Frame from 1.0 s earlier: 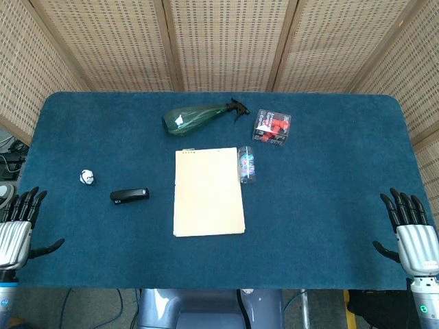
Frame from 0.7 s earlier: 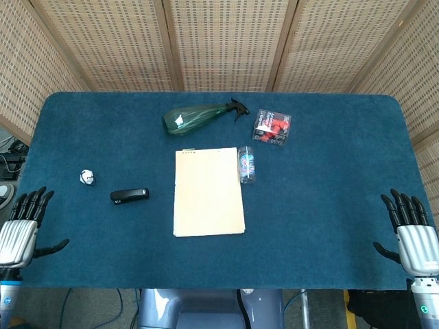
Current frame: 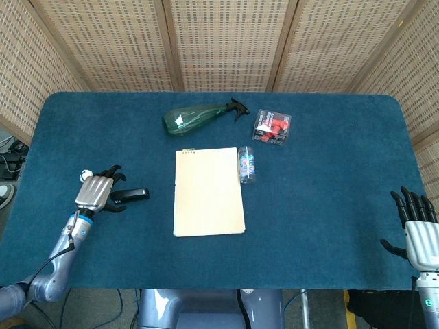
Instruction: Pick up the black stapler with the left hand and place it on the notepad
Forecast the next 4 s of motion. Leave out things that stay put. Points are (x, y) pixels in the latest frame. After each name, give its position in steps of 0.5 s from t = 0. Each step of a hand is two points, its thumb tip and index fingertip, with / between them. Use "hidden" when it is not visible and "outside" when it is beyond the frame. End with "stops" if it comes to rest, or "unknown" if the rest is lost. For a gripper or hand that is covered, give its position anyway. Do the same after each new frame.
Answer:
black stapler: (130, 196) (130, 196) (130, 196) (130, 196) (130, 196) (131, 193) (148, 183) (183, 185) (200, 194)
left robot hand: (126, 208)/(126, 180) (134, 208)/(136, 182) (133, 204)/(134, 183) (134, 204)/(134, 185) (135, 203)/(134, 187) (136, 199)/(136, 184) (152, 190)/(154, 174) (185, 192)/(192, 175) (201, 202)/(212, 181)

